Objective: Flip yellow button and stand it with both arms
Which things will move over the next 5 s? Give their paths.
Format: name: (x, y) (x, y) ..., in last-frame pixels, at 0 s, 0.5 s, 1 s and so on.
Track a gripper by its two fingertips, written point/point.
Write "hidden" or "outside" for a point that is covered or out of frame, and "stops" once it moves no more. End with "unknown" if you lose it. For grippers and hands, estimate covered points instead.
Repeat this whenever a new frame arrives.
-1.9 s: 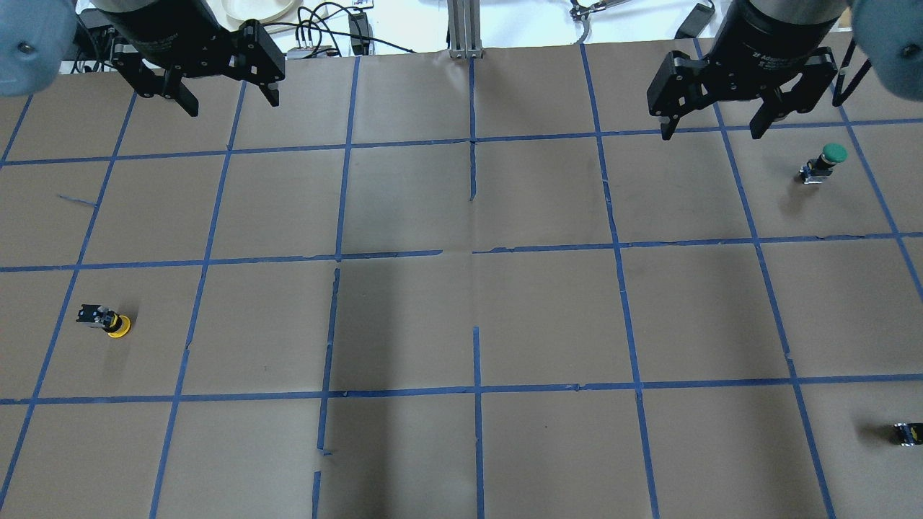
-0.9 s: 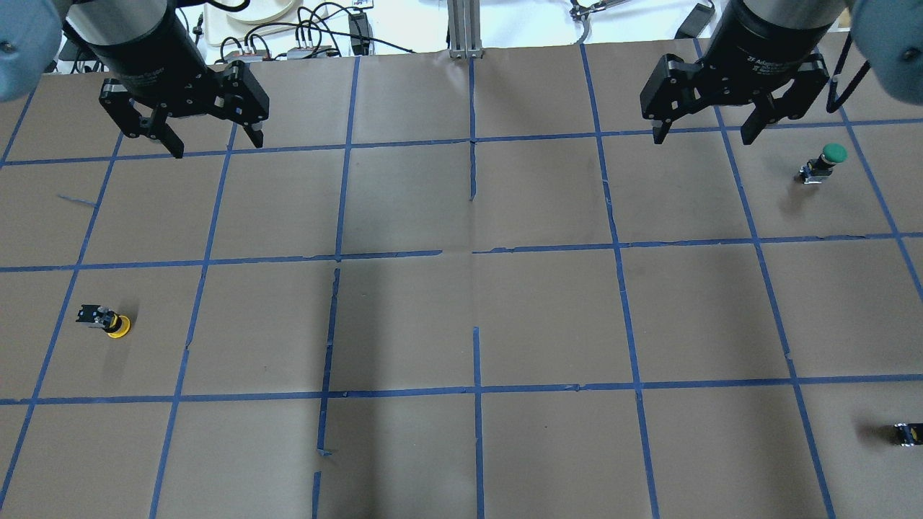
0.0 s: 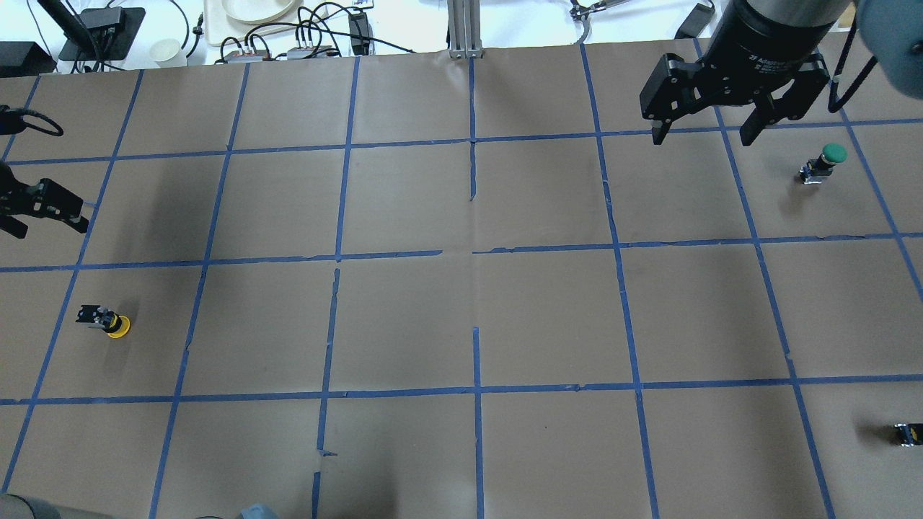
yellow push button: (105, 320) (105, 320) (105, 320) (105, 320) (105, 320) (104, 318) (132, 292) (222, 234) (331, 157) (434, 80) (481, 45)
robot's left gripper: (25, 230)/(83, 225) (52, 275)/(103, 272) (80, 303)/(128, 304) (68, 315)/(117, 315) (64, 317)/(114, 314) (80, 315)/(103, 314) (90, 297)/(112, 295) (196, 238)/(213, 234) (364, 167)/(378, 156) (450, 93)/(454, 61) (478, 64)/(475, 22)
robot's right gripper: (659, 139)/(740, 141) (653, 137)/(734, 140) (646, 141)/(726, 146) (646, 142)/(725, 147) (646, 141)/(725, 146) (646, 141)/(726, 146) (646, 141)/(726, 146) (652, 138)/(731, 143) (695, 129)/(774, 131) (768, 131)/(834, 134) (765, 144)/(799, 185)

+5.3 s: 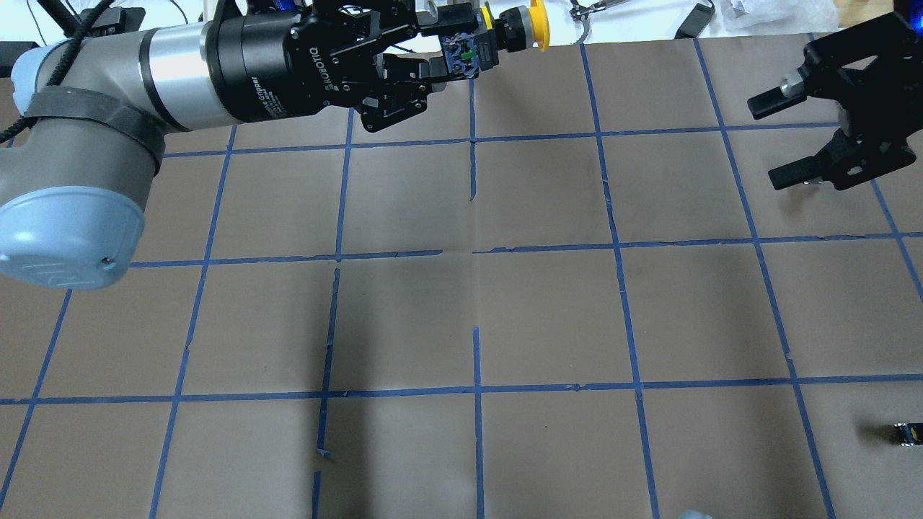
robot's left gripper: (484, 65)/(481, 22) (485, 68)/(482, 25) (486, 78)/(483, 37) (486, 80)/(483, 39) stops
robot's right gripper: (749, 116)/(769, 181) (732, 19)/(723, 118) outside/(678, 102) outside/(630, 87) outside/(564, 68) outside/(541, 82) outside/(534, 93) outside/(534, 91) outside/(533, 91) (509, 21)/(519, 71) (511, 18)/(520, 68)

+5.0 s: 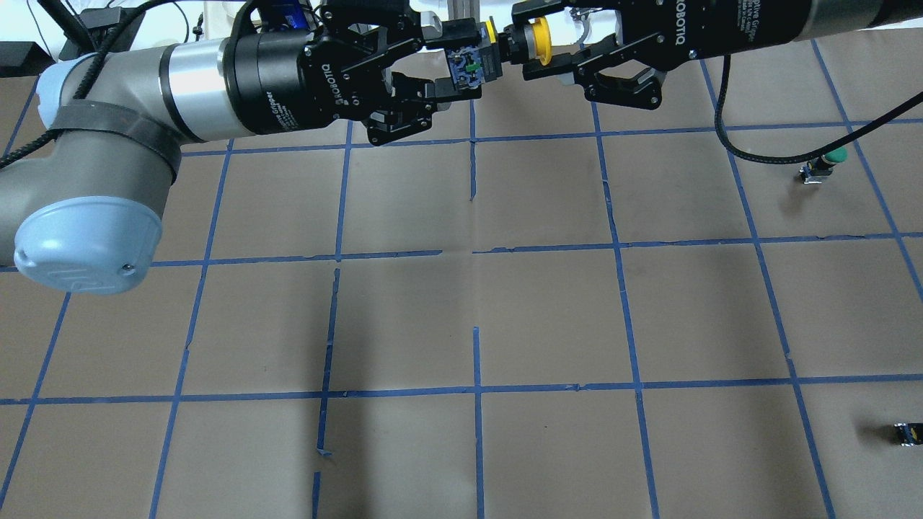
yellow push button: (495, 50) (508, 59) (572, 114) (671, 198) (734, 235) (798, 250) (846, 255) (875, 275) (876, 287) (871, 288) (868, 288)
robot's left gripper: (487, 84)/(484, 38) (476, 106)/(468, 17) (442, 111)/(440, 30) (393, 152)/(409, 97) (331, 196)/(371, 165) (226, 220)/(287, 203) (188, 223)/(260, 211) (199, 218)/(272, 209) (179, 188)/(253, 182) (191, 165)/(265, 164) (196, 169)/(269, 167)
robot's right gripper: (511, 18)/(520, 68) (511, 19)/(521, 69) (567, 102)/(586, 137) (671, 178)/(701, 192) (729, 223)/(761, 230) (788, 238)/(820, 247) (846, 238)/(878, 245) (874, 266)/(904, 270) (871, 276)/(899, 281) (868, 277)/(897, 283) (855, 272)/(896, 281)

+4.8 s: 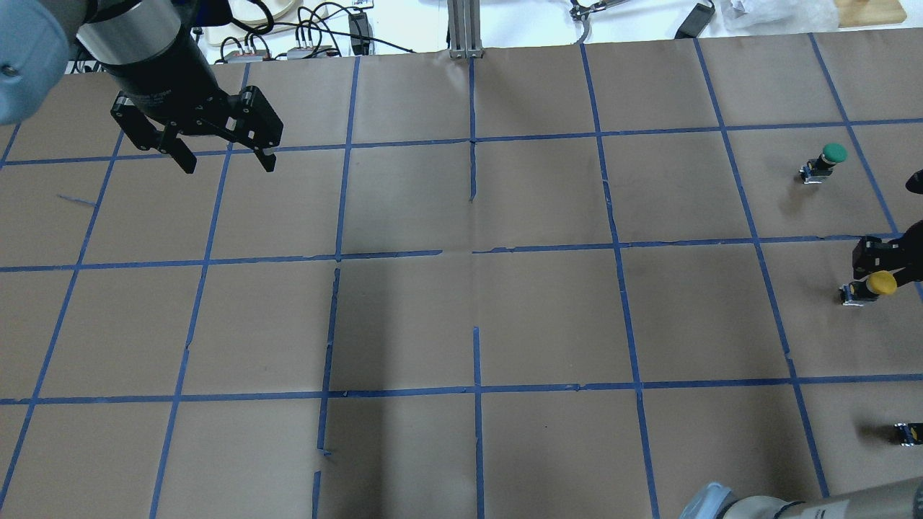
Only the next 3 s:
robot's right gripper: (862, 275)/(894, 282) (855, 262)/(917, 274) (878, 220)/outside (879, 155)/outside (767, 118)/(850, 119) (656, 112)/(738, 113) (591, 131)/(670, 131)

